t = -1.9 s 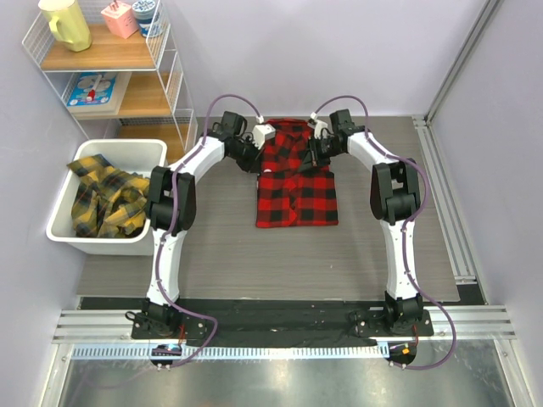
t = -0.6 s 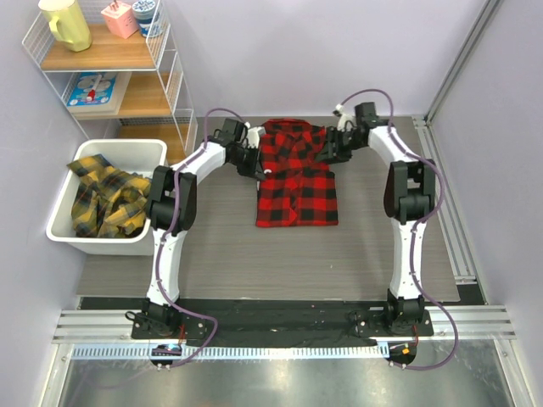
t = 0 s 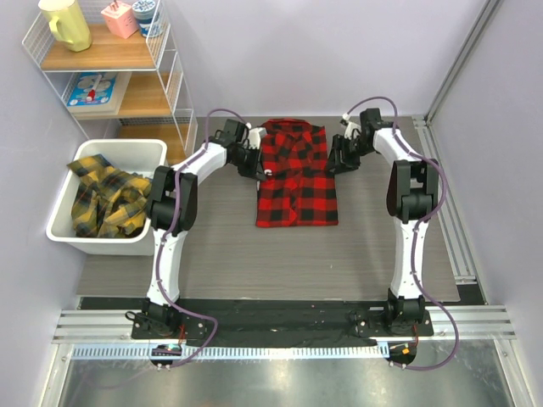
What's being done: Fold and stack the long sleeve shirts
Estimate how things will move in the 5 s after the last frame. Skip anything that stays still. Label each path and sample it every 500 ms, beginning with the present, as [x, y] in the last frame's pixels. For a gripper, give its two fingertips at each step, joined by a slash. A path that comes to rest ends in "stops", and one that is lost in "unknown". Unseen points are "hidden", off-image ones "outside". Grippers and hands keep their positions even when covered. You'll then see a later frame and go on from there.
red and black plaid shirt: [295, 175] [295, 175] [295, 175] [295, 175] [295, 175] [295, 175] [295, 175] [297, 184] [301, 205] [306, 215] [302, 214]
robot's left gripper: [266, 180]/[267, 180] [266, 180]/[266, 180] [264, 176]/[264, 176] [260, 176]/[261, 176] [245, 185]/[254, 189] [279, 213]/[281, 227] [290, 214]/[291, 223] [289, 225]/[289, 225] [291, 232]/[291, 232] [295, 197]/[295, 198] [270, 183]/[278, 199]
robot's right gripper: [325, 170]/[335, 173] [325, 175]/[326, 175] [319, 171]/[319, 171] [320, 169]/[320, 169] [325, 172]/[334, 172] [302, 169]/[306, 167] [294, 186]/[297, 185] [293, 189]/[298, 188] [304, 156]/[311, 154] [303, 163]/[309, 161] [306, 176]/[311, 175]

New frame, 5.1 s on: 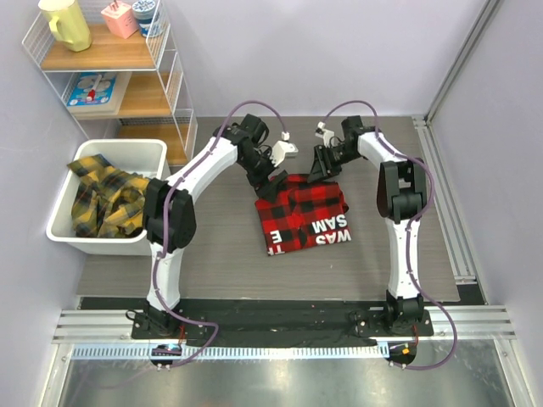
robot's left gripper: [268, 187]/[276, 203] [296, 173]/[301, 193] [311, 177]/[314, 198] [316, 180]/[319, 199] [320, 192]/[320, 192] [317, 188]/[318, 188] [317, 184]/[318, 184] [303, 178]/[310, 187] [265, 184]/[273, 193] [261, 189]/[269, 200] [264, 185]/[271, 195]
robot's right gripper: [309, 181]/[315, 181] [342, 173]/[351, 173] [341, 195]/[350, 194] [340, 201]/[344, 201] [339, 200]/[339, 200] [337, 225]/[337, 225] [335, 225]/[335, 225] [344, 231]/[350, 233] [339, 181]/[353, 179] [323, 182]/[336, 179] [332, 191]/[333, 191]

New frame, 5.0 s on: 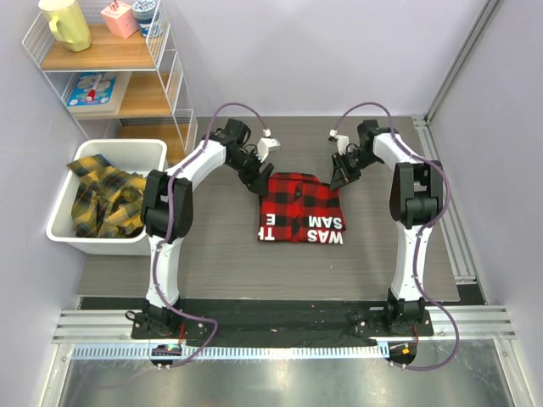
red and black plaid shirt: [300, 209] [297, 222] [294, 234] [294, 234] [294, 234] [294, 231] [293, 225] [292, 220] [290, 223] [289, 226] [288, 227]
robot's left gripper: [262, 184]/[269, 195] [267, 217]/[268, 219] [263, 190]/[268, 203] [299, 201]/[299, 214] [296, 209]/[296, 222] [295, 211]/[295, 211] [292, 194]/[293, 197] [278, 188]/[282, 195] [259, 210]/[267, 216] [290, 170]/[293, 187] [323, 207]/[314, 221]
robot's right gripper: [332, 189]/[332, 189] [328, 203]/[329, 203] [330, 182]/[335, 180] [302, 195]/[304, 195] [300, 204]/[301, 204] [301, 207]/[302, 207] [302, 199]/[306, 198] [343, 186]/[351, 188] [333, 209]/[340, 213] [326, 210]/[331, 211] [321, 219]/[324, 220]

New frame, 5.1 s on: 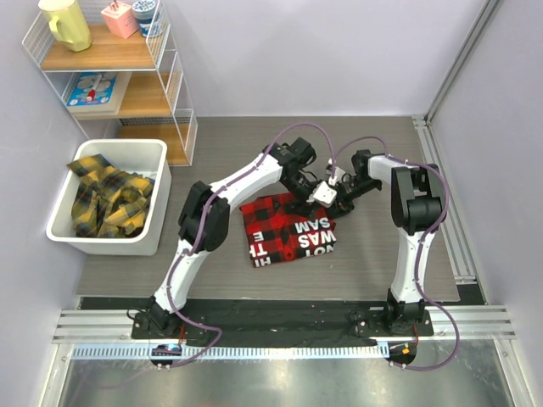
red and black plaid shirt: [288, 227] [270, 234] [257, 241] [258, 241] [258, 241] [257, 242] [257, 241] [261, 239] [263, 242] stops
robot's left gripper: [323, 208]/[314, 222] [276, 226]/[271, 237] [292, 197]/[285, 212] [291, 204]/[282, 216] [292, 211]/[284, 220] [285, 214]/[285, 214] [283, 210]/[283, 210] [284, 201]/[284, 202] [283, 201]/[277, 217] [279, 189]/[281, 205] [285, 210]/[286, 219]
robot's right gripper: [320, 219]/[323, 220] [303, 224]/[306, 225] [290, 222]/[293, 223] [291, 225]/[295, 226] [292, 224]/[295, 226] [293, 227]/[293, 227] [291, 228]/[291, 228] [297, 245]/[297, 245] [298, 243]/[302, 248] [322, 227]/[329, 238] [313, 214]/[318, 219]

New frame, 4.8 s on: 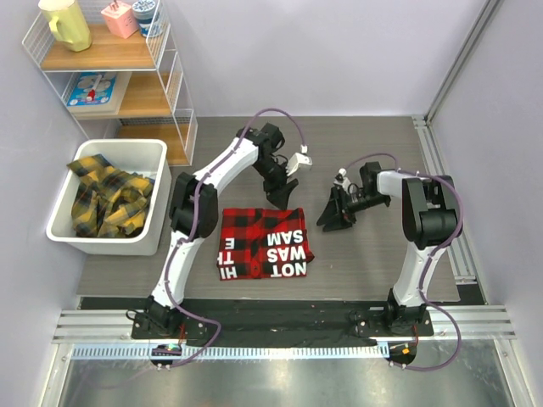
red and black plaid shirt: [263, 243] [262, 245] [271, 231] [278, 214] [277, 211] [270, 199] [265, 192] [265, 191] [265, 191] [268, 201] [274, 228]
robot's left gripper: [285, 200]/[287, 211] [281, 224]/[282, 227] [288, 201]/[288, 201] [268, 176]/[276, 189] [257, 185]/[263, 192] [244, 173]/[249, 176] [244, 158]/[254, 165] [251, 159]/[259, 165] [257, 165]/[257, 165] [268, 184]/[268, 184] [268, 237]/[270, 247]
robot's right gripper: [318, 224]/[324, 229] [303, 210]/[309, 215] [309, 195]/[314, 200] [319, 171]/[329, 178] [321, 202]/[333, 210] [321, 188]/[334, 194] [324, 187]/[337, 192] [329, 185]/[341, 192] [335, 184]/[346, 191] [344, 182]/[355, 188] [343, 186]/[353, 190]

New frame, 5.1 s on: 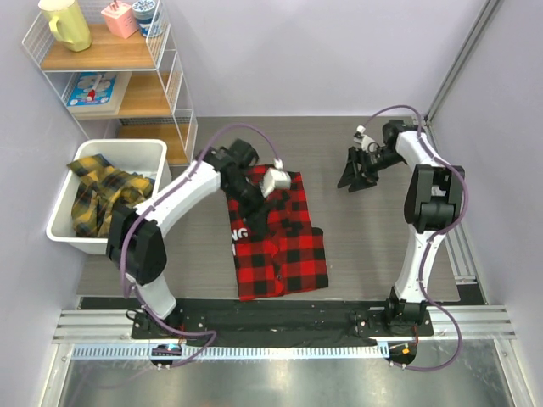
red and black plaid shirt: [276, 233] [275, 230] [272, 217] [272, 217] [272, 217] [272, 217] [272, 217] [271, 217] [270, 216] [273, 214] [274, 213]
robot's left gripper: [264, 225]/[267, 235] [255, 195]/[260, 197] [245, 192]/[255, 196] [238, 218]/[249, 223] [240, 226]/[242, 227] [232, 221]/[235, 223] [231, 222]/[241, 227] [236, 224]/[236, 224] [229, 224]/[229, 224] [216, 183]/[236, 200] [264, 244]/[267, 268]
robot's right gripper: [338, 187]/[348, 191] [322, 200]/[331, 203] [318, 215]/[330, 220] [303, 221]/[313, 222] [301, 225]/[301, 225] [292, 209]/[292, 209] [299, 218]/[299, 218] [298, 218]/[298, 218] [297, 216]/[297, 216] [296, 212]/[303, 206] [285, 197]/[288, 194]

